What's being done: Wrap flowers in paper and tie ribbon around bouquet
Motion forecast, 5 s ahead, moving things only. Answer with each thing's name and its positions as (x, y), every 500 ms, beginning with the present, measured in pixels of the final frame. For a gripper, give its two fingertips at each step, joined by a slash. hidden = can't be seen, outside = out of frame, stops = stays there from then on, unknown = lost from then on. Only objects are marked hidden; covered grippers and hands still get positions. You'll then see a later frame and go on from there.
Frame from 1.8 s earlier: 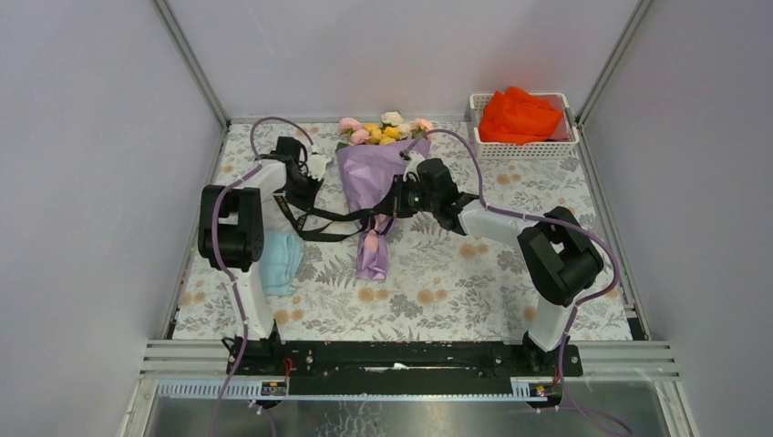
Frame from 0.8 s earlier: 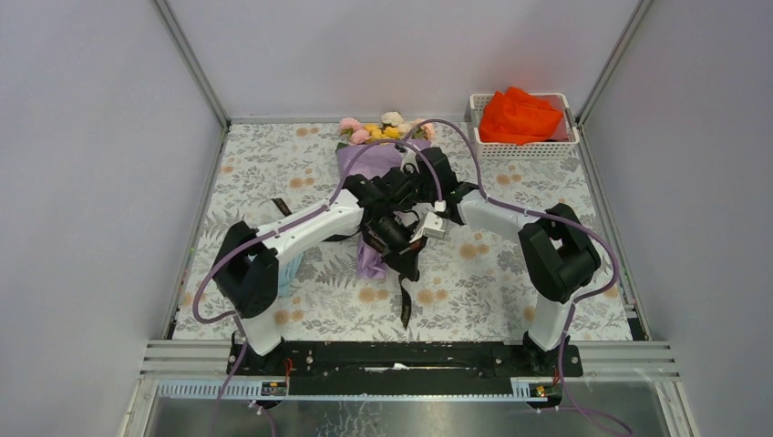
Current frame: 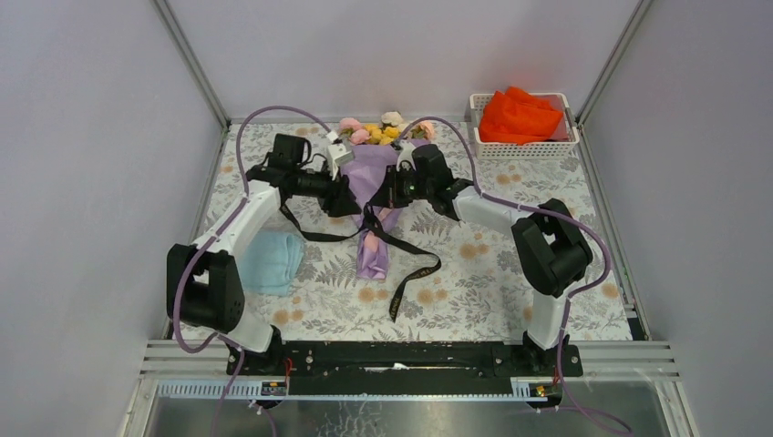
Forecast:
robot's left gripper: (358, 199)/(364, 211) (353, 205)/(359, 211) (356, 209)/(362, 215) (360, 212)/(360, 212) (359, 216)/(359, 216) (358, 216)/(358, 216) (358, 216)/(358, 216) stops
robot's right gripper: (370, 203)/(370, 203) (359, 210)/(359, 210) (359, 208)/(359, 208) (364, 210)/(369, 209) (371, 216)/(376, 215) (369, 224)/(374, 222) (367, 223)/(373, 221) (371, 221)/(371, 221) (379, 212)/(381, 212) (369, 218)/(373, 217) (369, 222)/(373, 220)

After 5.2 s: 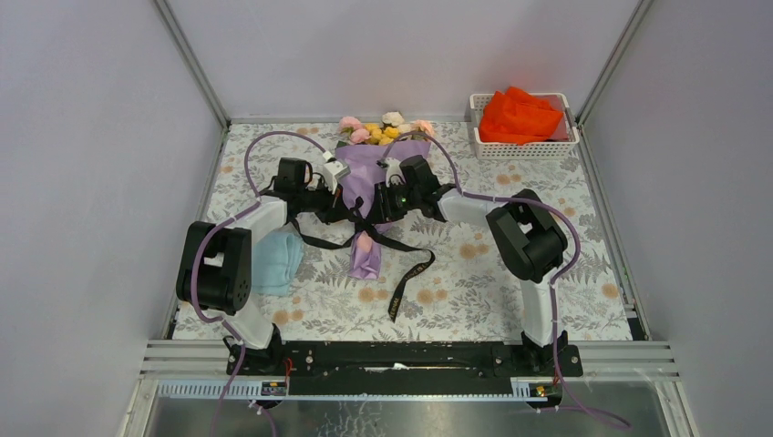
flower bouquet in purple paper: (377, 185) (377, 185) (377, 185) (378, 184) (380, 183) (382, 182) (385, 181) (389, 180) stops
robot's left gripper: (352, 214)/(352, 214) (352, 220)/(352, 220) (351, 222)/(351, 222) (343, 209)/(352, 220) (351, 196)/(359, 208) (355, 191)/(364, 207) (361, 221)/(361, 221) (358, 236)/(359, 239) (367, 199)/(373, 218) (382, 198)/(390, 223) (388, 203)/(395, 223)
robot's right gripper: (366, 221)/(370, 220) (365, 220)/(370, 218) (366, 225)/(367, 224) (369, 223)/(369, 223) (373, 214)/(373, 214) (375, 216)/(375, 216) (382, 213)/(382, 213) (393, 206)/(393, 206) stops

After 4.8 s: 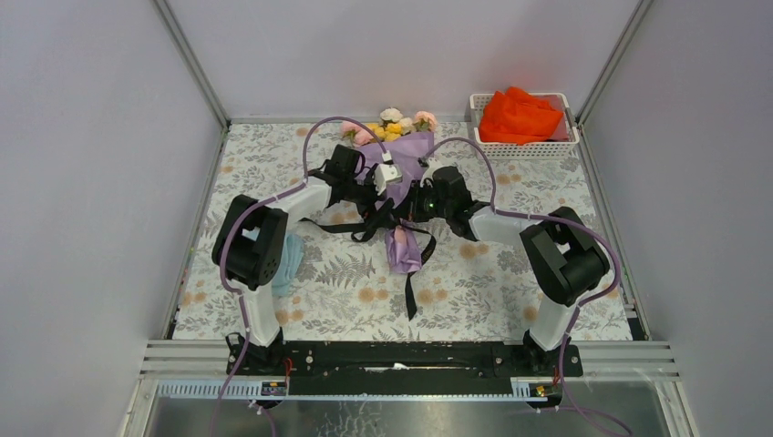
robot's left gripper: (384, 200)/(393, 223) (392, 208)/(399, 227) stops
robot's right gripper: (394, 212)/(394, 212) (395, 211)/(395, 211) (401, 211)/(401, 211) (400, 214)/(406, 213) (404, 197)/(404, 197) (394, 210)/(395, 210) (394, 215)/(395, 215) stops

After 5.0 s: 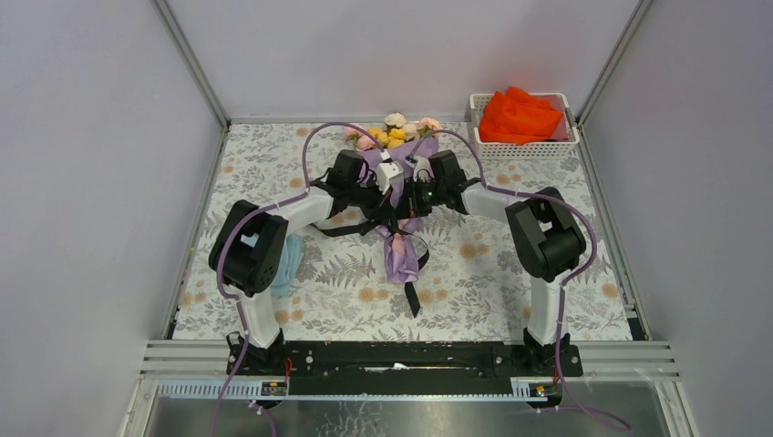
robot's left gripper: (394, 213)/(394, 213) (384, 203)/(390, 213) (386, 195)/(393, 209) (388, 198)/(393, 209) (384, 206)/(385, 211) (380, 220)/(380, 220) (367, 193)/(375, 215) (392, 220)/(389, 247) (388, 235)/(388, 236) (371, 218)/(371, 218) (347, 223)/(347, 223)
robot's right gripper: (392, 218)/(392, 218) (393, 217)/(393, 217) (395, 216)/(395, 216) (395, 216)/(395, 216) (395, 216)/(395, 216) (405, 210)/(405, 210) (409, 212)/(409, 212) (407, 213)/(407, 213) (410, 212)/(410, 212) (418, 214)/(418, 214) (454, 240)/(454, 240)

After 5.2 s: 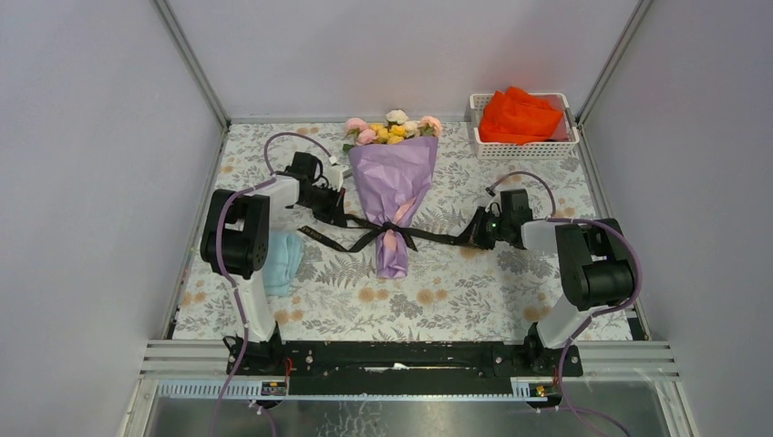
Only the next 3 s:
black ribbon: (379, 234) (368, 235) (352, 235) (358, 237) (366, 238) stops
robot's left gripper: (344, 224)/(344, 224) (341, 224)/(341, 224) (322, 223)/(328, 225) (304, 195)/(318, 203) (359, 252)/(365, 264) (298, 188)/(316, 196) (270, 217)/(298, 219)
robot's right gripper: (457, 242)/(457, 242) (461, 241)/(461, 241) (476, 239)/(476, 239) (470, 204)/(480, 205) (432, 220)/(439, 219) (475, 192)/(496, 193) (508, 210)/(532, 217)

